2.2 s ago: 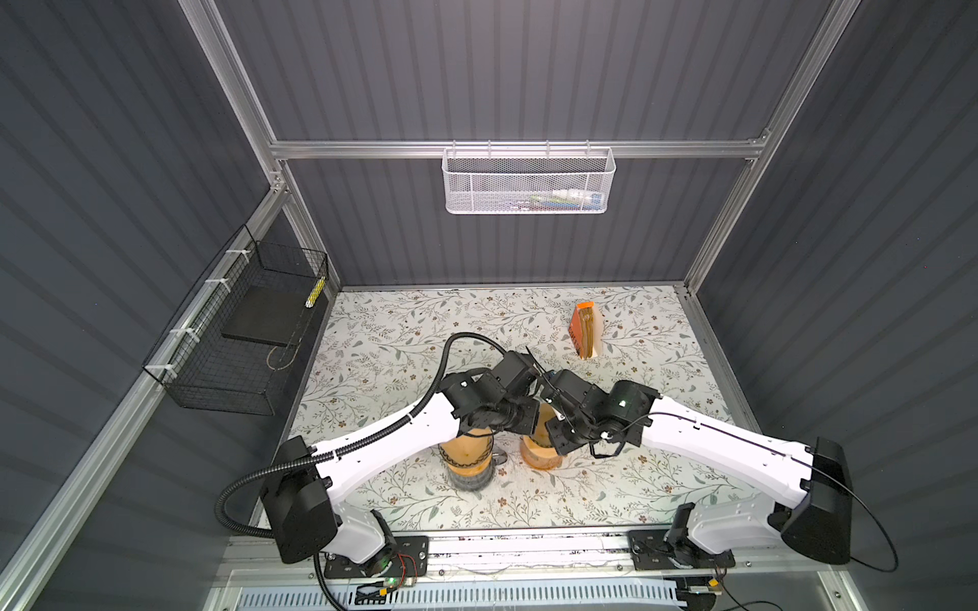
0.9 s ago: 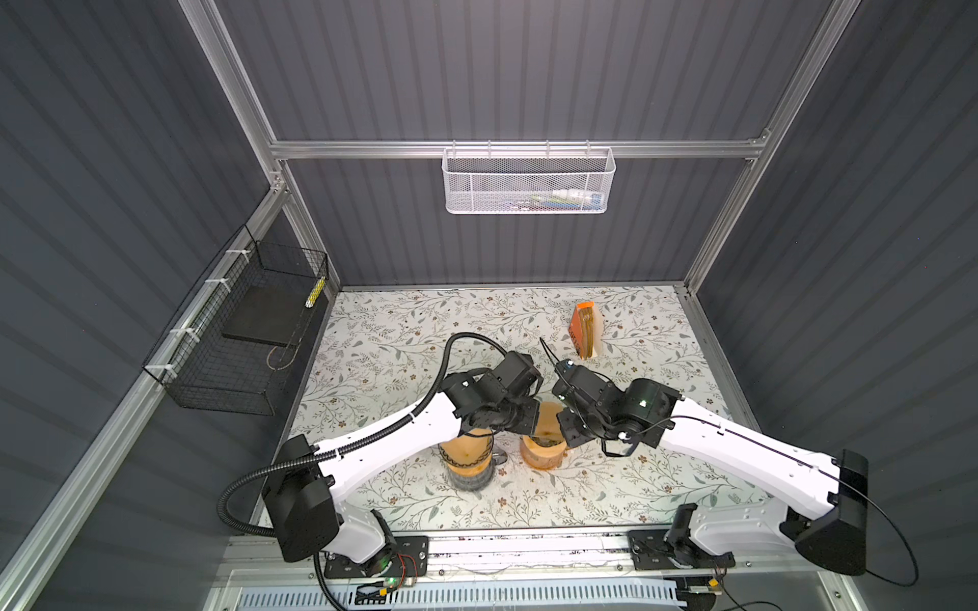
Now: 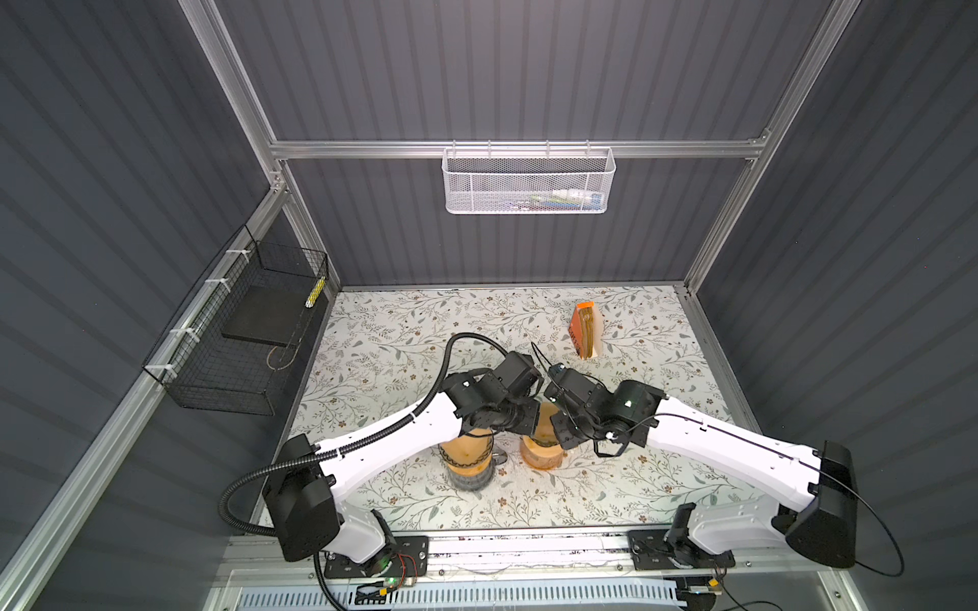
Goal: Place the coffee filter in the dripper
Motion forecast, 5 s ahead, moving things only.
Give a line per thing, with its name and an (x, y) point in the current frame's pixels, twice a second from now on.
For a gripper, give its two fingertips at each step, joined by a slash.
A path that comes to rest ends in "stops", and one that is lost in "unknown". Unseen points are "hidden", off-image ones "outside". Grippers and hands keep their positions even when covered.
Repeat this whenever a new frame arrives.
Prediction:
robot's left gripper: (530, 417)/(533, 418) (531, 415)/(535, 416) (531, 413)/(535, 414) (535, 406)/(538, 407) (533, 409)/(537, 409) (532, 410)/(536, 411) (532, 410)/(536, 411) (529, 404)/(533, 405) (491, 363)/(528, 364) (397, 334)/(440, 326) (358, 365)/(398, 353)
robot's right gripper: (562, 425)/(564, 424) (561, 426)/(563, 425) (560, 422)/(562, 422) (561, 420)/(563, 419) (558, 432)/(560, 431) (556, 437)/(557, 436) (557, 432)/(560, 431) (559, 424)/(564, 422) (584, 383)/(604, 381) (626, 365)/(666, 371) (650, 359)/(688, 373)

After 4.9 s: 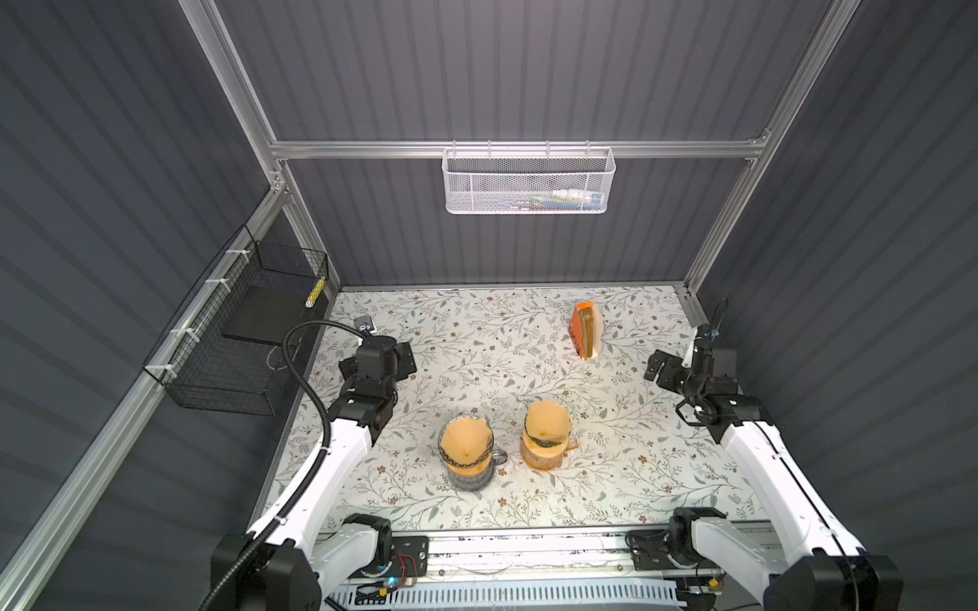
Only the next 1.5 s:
robot's left gripper: (357, 358)/(398, 346) (362, 374)/(399, 363) (372, 380)/(408, 373) (374, 374)/(410, 370)

